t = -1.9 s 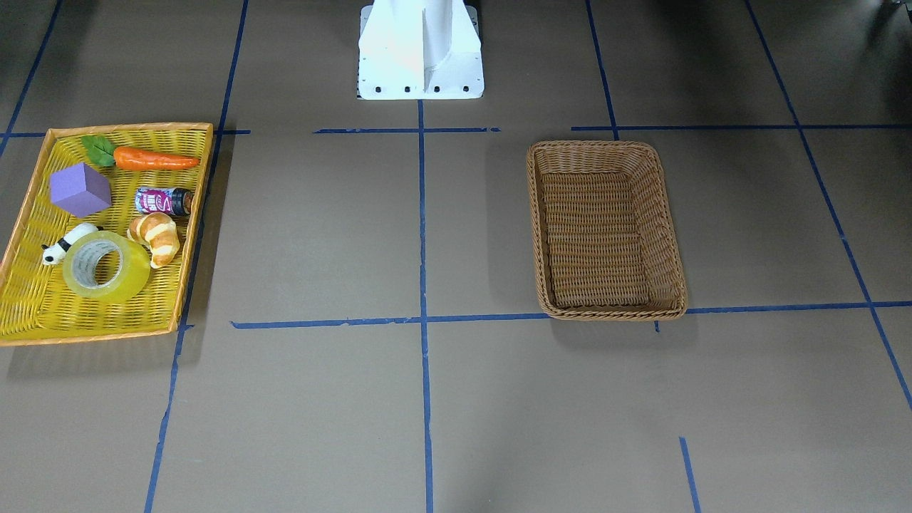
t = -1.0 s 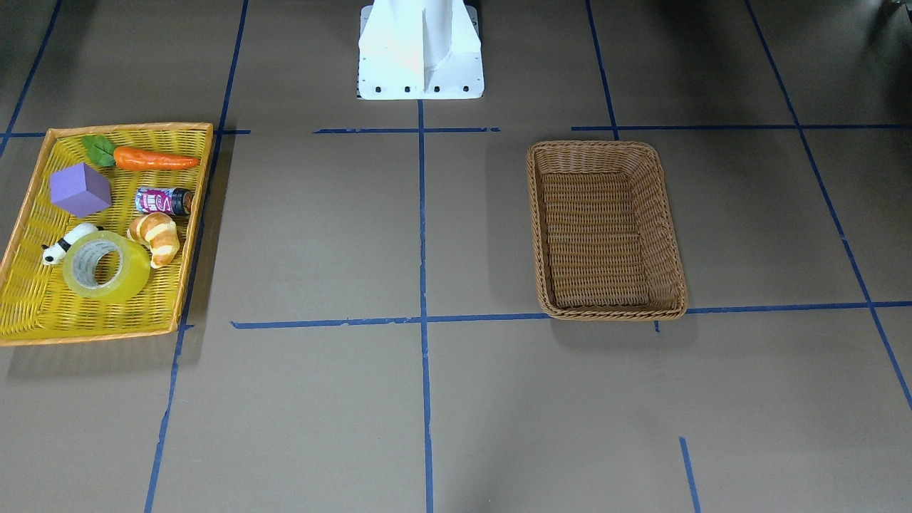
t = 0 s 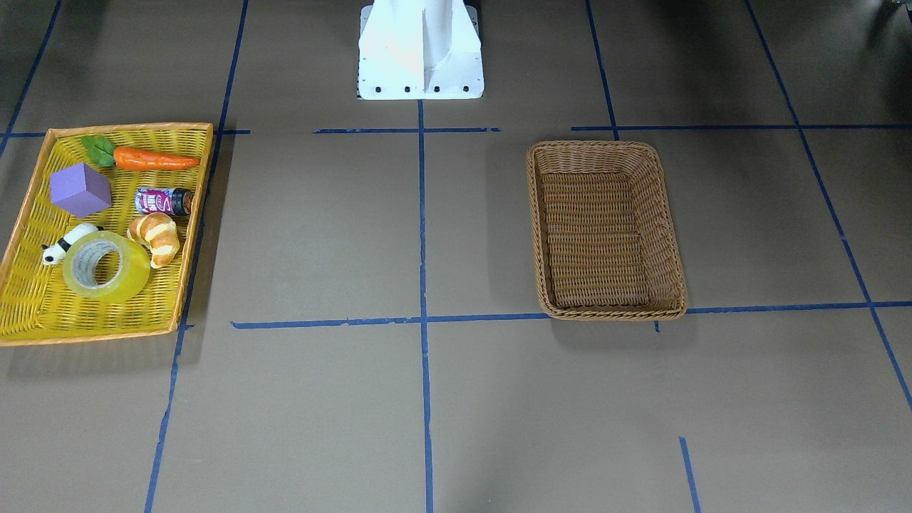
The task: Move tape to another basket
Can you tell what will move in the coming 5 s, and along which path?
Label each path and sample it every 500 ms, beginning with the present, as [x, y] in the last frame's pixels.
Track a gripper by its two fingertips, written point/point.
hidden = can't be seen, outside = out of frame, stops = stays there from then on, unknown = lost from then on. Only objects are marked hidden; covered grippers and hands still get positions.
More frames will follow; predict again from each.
yellow tape roll: [107, 266] [107, 266] [107, 266] [107, 266] [107, 266] [107, 266] [107, 266] [106, 268] [94, 270] [104, 253] [173, 225]
robot's right gripper: outside outside outside [80, 269]/[19, 280] [91, 277]/[32, 287] [97, 275]/[40, 289] [107, 274]/[52, 288] [96, 279]/[65, 287] [78, 281]/[65, 285] [64, 258]/[52, 263] [153, 233]/[142, 236]

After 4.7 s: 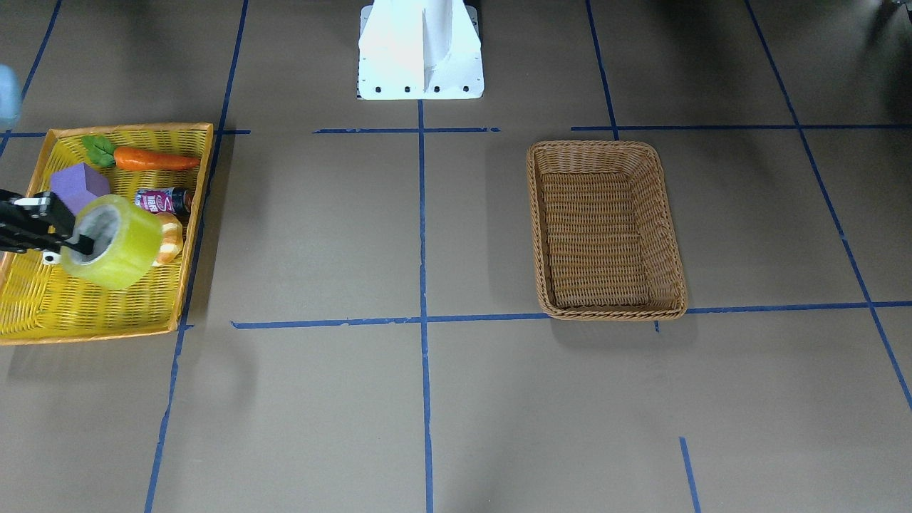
yellow tape roll: [113, 242] [218, 212] [323, 181] [359, 141] [367, 96] [375, 52] [394, 26] [403, 19] [407, 17] [411, 16] [415, 16]
robot's left gripper: outside outside/[908, 235] [820, 250]/[779, 246] [701, 205]/[667, 200] [596, 143]/[573, 132] [518, 89]/[513, 68] [462, 45]/[461, 20] [441, 29]/[438, 3] [424, 18]/outside [415, 11]/outside [413, 10]/outside
robot's right gripper: [89, 249]/[77, 253] [190, 216]/[179, 219] [304, 188]/[293, 190] [358, 149]/[350, 154] [349, 108]/[345, 114] [365, 66]/[362, 74] [390, 30]/[387, 38] [398, 24]/[395, 32] [399, 23]/[396, 32] [404, 22]/[401, 30] [406, 21]/[403, 29]

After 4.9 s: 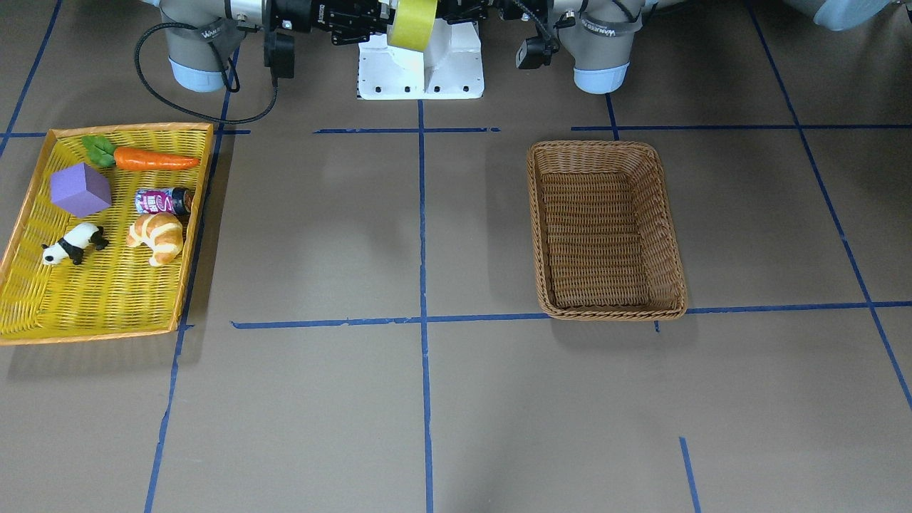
yellow tape roll: [413, 16] [419, 18] [425, 21] [435, 27] [479, 74] [525, 123] [560, 161] [588, 191] [608, 215] [604, 224] [601, 233]
robot's left gripper: [414, 10]/outside [408, 10]/outside [403, 7]/[402, 1] [412, 9]/[411, 3] [459, 74]/[457, 69] [506, 133]/[500, 131] [536, 169]/[528, 168] [561, 193]/[551, 192] [580, 210]/[570, 210] [582, 215]/[572, 214] [597, 220]/[583, 219]
robot's right gripper: [406, 21]/[403, 29] [407, 20]/[404, 29] [403, 6]/[393, 41] [402, 6]/[392, 42] [397, 19]/[386, 54] [386, 89]/[361, 121] [362, 163]/[320, 186] [310, 202]/[255, 219] [195, 211]/[130, 232] [81, 214]/[3, 237] [29, 215]/outside

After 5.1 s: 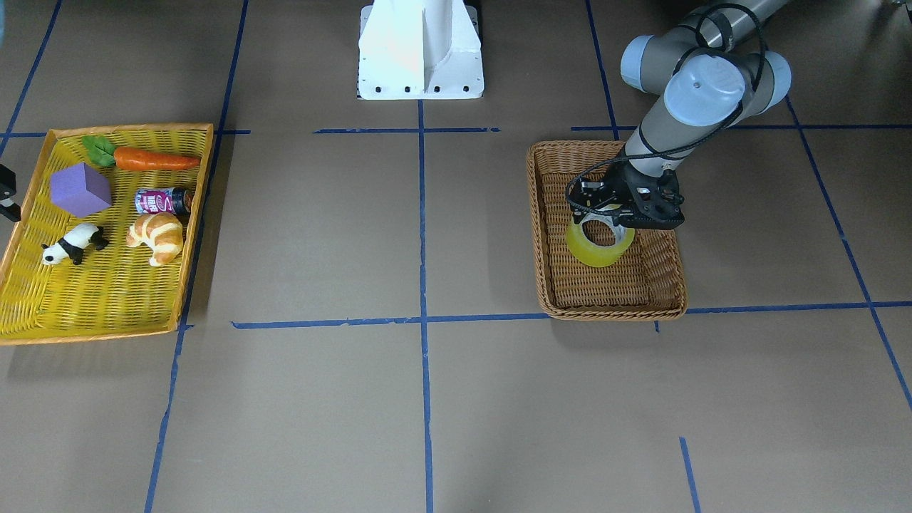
robot's left gripper: [609, 221]/[578, 219] [640, 222]/[593, 218] [755, 238]/[703, 230] [911, 229]/[855, 219] outside/[908, 203] outside outside outside stops
robot's right gripper: [17, 215]/outside outside outside outside outside outside outside outside outside outside outside

